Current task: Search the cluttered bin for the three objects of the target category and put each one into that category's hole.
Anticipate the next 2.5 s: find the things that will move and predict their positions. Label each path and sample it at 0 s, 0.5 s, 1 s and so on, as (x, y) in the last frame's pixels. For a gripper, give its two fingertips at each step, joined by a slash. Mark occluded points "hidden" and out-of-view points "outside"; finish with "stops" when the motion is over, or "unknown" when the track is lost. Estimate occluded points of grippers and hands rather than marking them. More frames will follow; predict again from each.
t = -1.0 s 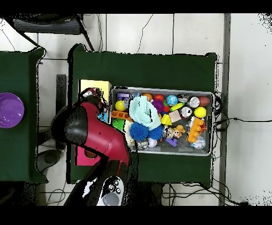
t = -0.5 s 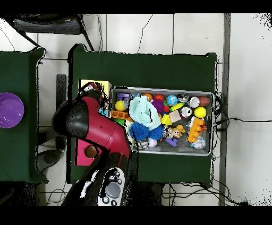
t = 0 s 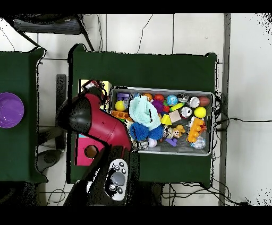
gripper: (103, 83)/(103, 83) (99, 85)/(99, 85) (94, 88)/(94, 88) (92, 88)/(92, 88) (92, 88)/(92, 88) (110, 85)/(110, 85)

